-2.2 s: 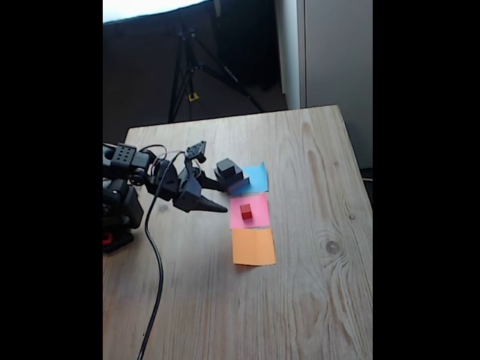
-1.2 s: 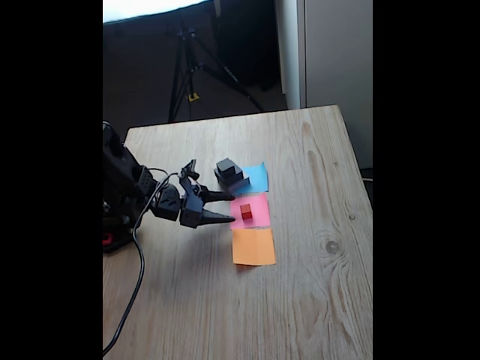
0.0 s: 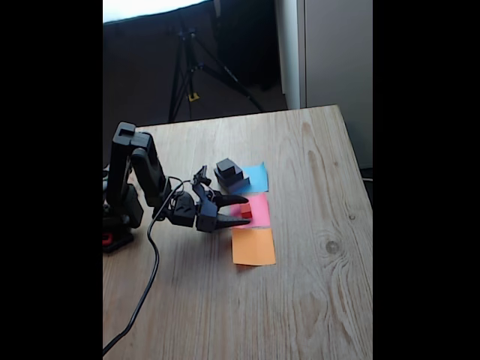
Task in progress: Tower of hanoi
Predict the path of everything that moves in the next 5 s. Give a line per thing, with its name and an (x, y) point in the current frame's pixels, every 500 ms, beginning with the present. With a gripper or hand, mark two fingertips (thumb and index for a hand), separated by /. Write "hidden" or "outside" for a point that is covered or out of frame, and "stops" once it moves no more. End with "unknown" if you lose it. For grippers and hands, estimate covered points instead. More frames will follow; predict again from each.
small red cube: (246, 211) (246, 211) (246, 212) (246, 210) (244, 197) (236, 172) (225, 160) (214, 148) (210, 145) (219, 154) (223, 159)
black robot gripper: (251, 221)/(249, 201) (250, 220)/(249, 202) (251, 219)/(249, 206) (251, 215)/(249, 205) (248, 203)/(247, 192) (241, 179)/(239, 168) (230, 167)/(227, 156) (219, 155)/(216, 145) (216, 151)/(212, 141) (224, 159)/(219, 150) (229, 165)/(223, 155)

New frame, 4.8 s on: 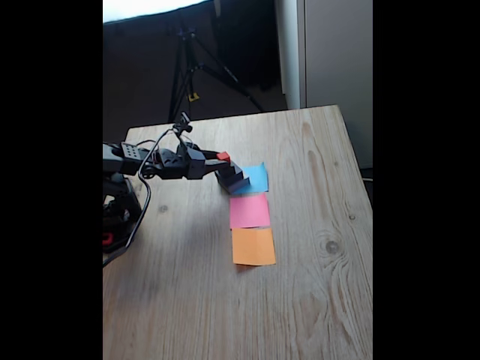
black robot gripper: (229, 164)/(223, 155) (229, 165)/(223, 155) (229, 166)/(223, 155) (230, 166)/(222, 152) (230, 149)/(220, 134) (199, 120)/(195, 116) (184, 114)/(181, 113) (186, 123)/(185, 118) (198, 156)/(198, 151) (210, 190)/(211, 185) (206, 210)/(208, 205)

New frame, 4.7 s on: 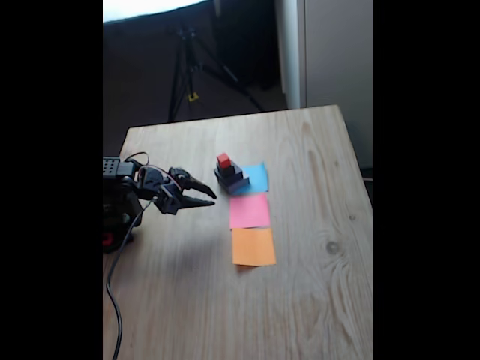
black robot gripper: (215, 203)/(217, 198) (200, 214)/(202, 210) (187, 223)/(191, 220) stops

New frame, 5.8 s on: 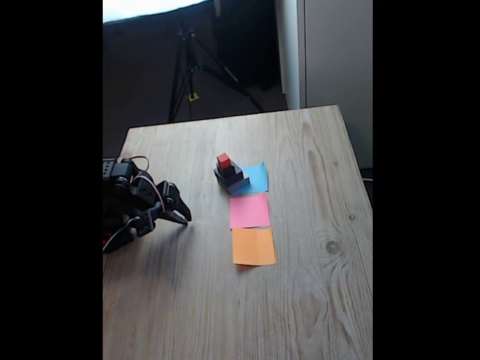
dark grey stepped block tower: (232, 176) (232, 176) (232, 176) (232, 176) (232, 176) (232, 176) (232, 176) (232, 176) (235, 172) (249, 226) (250, 242)
human hand with bracelet on the right: outside outside outside outside outside outside (144, 98)/(234, 81) (202, 169)/(242, 149) (217, 180)/(244, 158) (232, 232)/(262, 212) (232, 247)/(265, 222)

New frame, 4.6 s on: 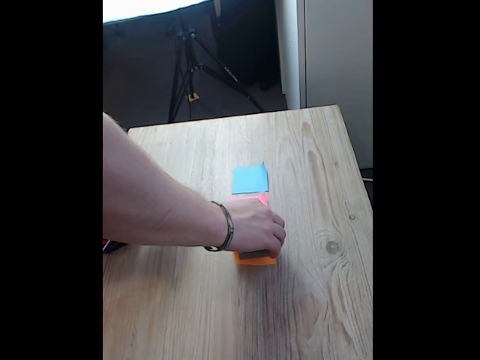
human hand with bracelet on the right: (235, 245)/(267, 225) (232, 246)/(265, 220) (232, 244)/(269, 211) (240, 215)/(273, 188) (247, 186)/(277, 164) (253, 181)/(270, 166) (253, 183)/(268, 168) (258, 183)/(279, 161) (261, 184)/(291, 153) (256, 193)/(297, 156) (261, 203)/(304, 160)
human hand on the left: outside outside outside outside (237, 168)/(271, 140) (239, 173)/(271, 145) (240, 176)/(270, 146) (240, 178)/(267, 148) (240, 180)/(264, 152) (241, 188)/(261, 156) (247, 203)/(261, 165)

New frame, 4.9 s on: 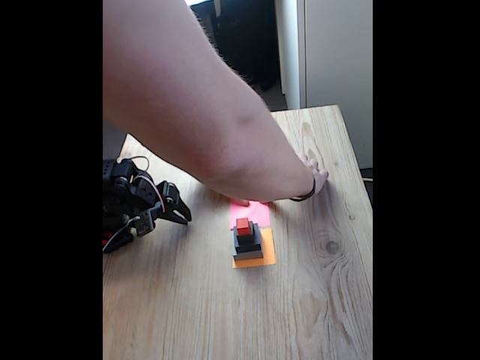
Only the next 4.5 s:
human hand with bracelet on the right: (261, 201)/(304, 157) (262, 213)/(305, 168) (262, 198)/(304, 161) (259, 205)/(307, 166) (260, 196)/(296, 159) (261, 185)/(287, 152) (263, 173)/(287, 146) outside outside outside
human hand on the left: (247, 203)/(261, 164) (246, 203)/(261, 166) (240, 183)/(259, 155) (240, 187)/(259, 155) (240, 184)/(259, 153) (238, 180)/(257, 149) (235, 171)/(251, 141) outside outside outside

